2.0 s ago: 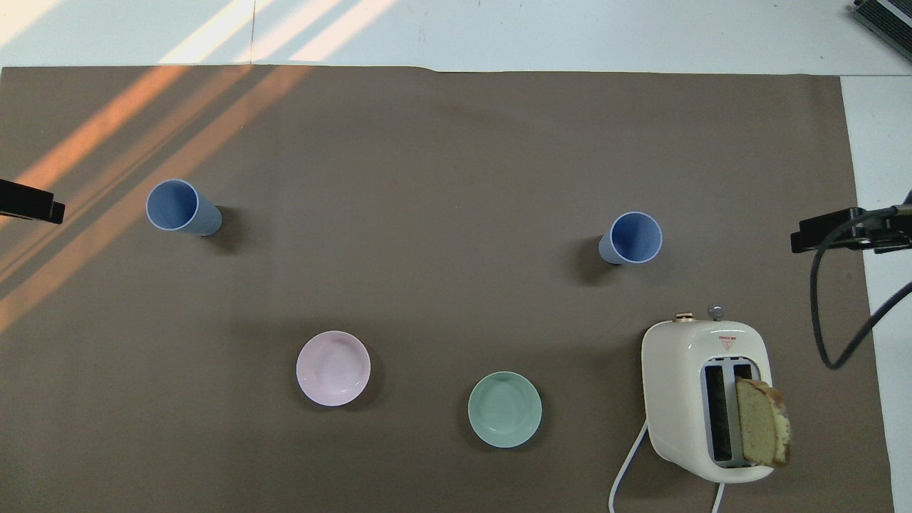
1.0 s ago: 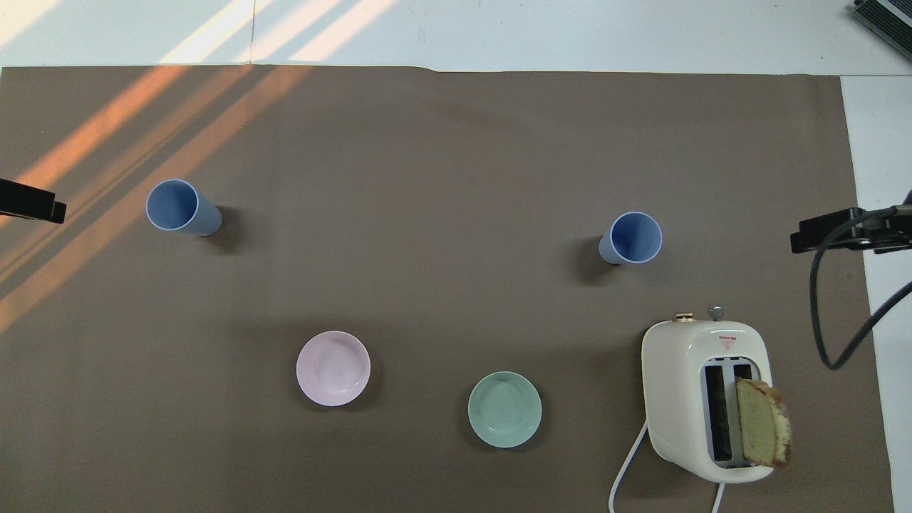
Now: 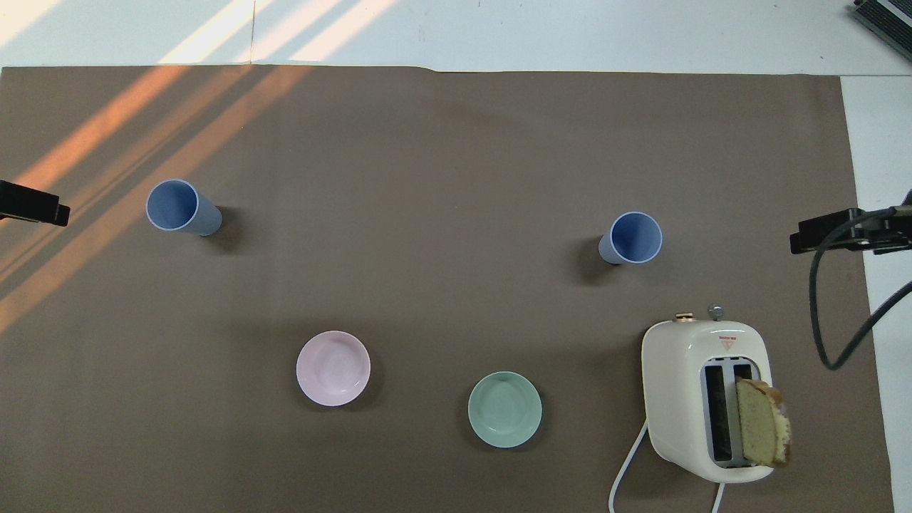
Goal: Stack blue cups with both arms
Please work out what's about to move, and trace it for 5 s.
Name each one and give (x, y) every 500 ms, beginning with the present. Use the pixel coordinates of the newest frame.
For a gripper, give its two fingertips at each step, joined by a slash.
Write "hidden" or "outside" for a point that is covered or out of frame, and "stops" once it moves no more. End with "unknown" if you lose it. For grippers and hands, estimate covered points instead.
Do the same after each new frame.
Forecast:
blue cup: (182, 208) (182, 208) (182, 208) (182, 208) (182, 208) (182, 208) (182, 208) (182, 208) (183, 208) (184, 209) (221, 207)
robot's left gripper: (57, 215)/outside (57, 215)/outside (57, 215)/outside (60, 216)/outside (60, 216)/outside (60, 211)/outside (86, 192)/(9, 183) (135, 181)/(71, 174) (168, 191)/(113, 185) (163, 209)/(152, 208) (176, 199)/(173, 199)

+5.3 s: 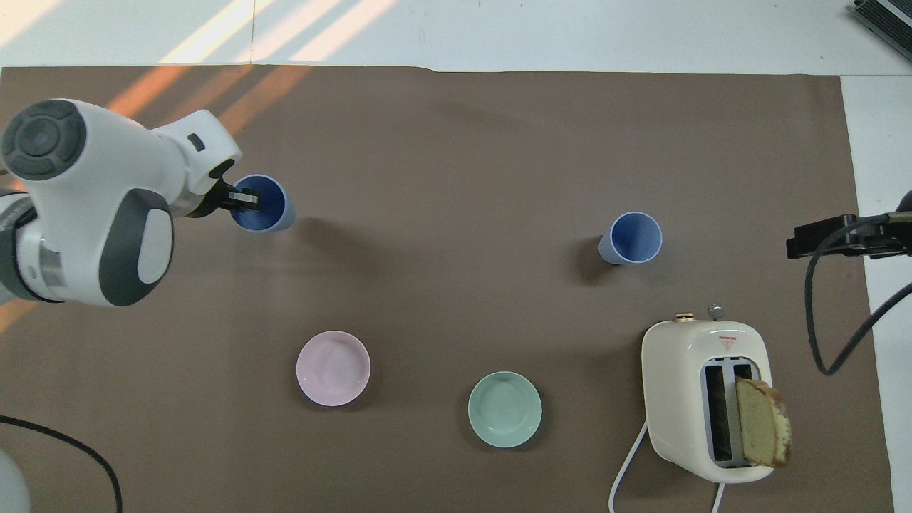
blue cup: (262, 204) (403, 257) (446, 285) stops
blue cup: (631, 238) (631, 238) (631, 238) (631, 238) (631, 238) (631, 238) (631, 238) (631, 238) (630, 238) (621, 221) (556, 219)
robot's left gripper: (242, 202)/(239, 202) (380, 253)/(377, 252) (425, 280)/(420, 280) (429, 270)/(385, 268) (316, 236)/(256, 230) (182, 218)/(113, 205) (109, 210)/(31, 197) (111, 218)/(34, 205) (94, 220)/(15, 209) (87, 221)/(8, 210) (78, 221)/outside
robot's right gripper: (871, 249)/(794, 249) (871, 249)/(794, 249) (871, 249)/(794, 249) (871, 249)/(793, 249) (856, 238)/(781, 238) (776, 225)/(711, 229) (702, 218)/(648, 223) (693, 230)/(641, 235) (659, 236)/(647, 238) (652, 227)/(650, 227) (600, 215)/(598, 215)

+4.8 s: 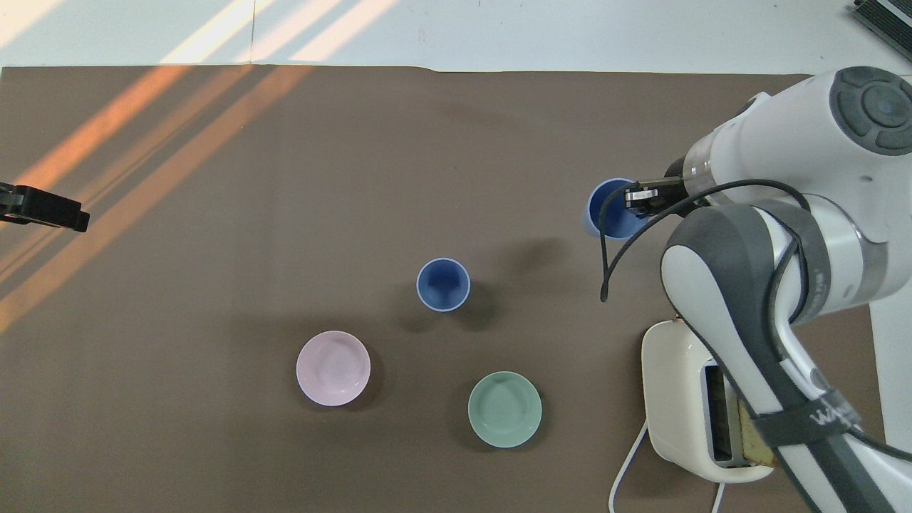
blue cup: (616, 209) (487, 230) (446, 256) (442, 270) (438, 274) (446, 285) stops
robot's right gripper: (644, 211)/(641, 211) (522, 235)/(519, 235) (481, 261)/(479, 261) (475, 275)/(472, 275) (470, 278)/(467, 278) (485, 278)/(454, 275) (517, 273)/(454, 265) (757, 226)/(677, 233) outside/(911, 257) outside/(833, 244) (883, 248)/(805, 244)

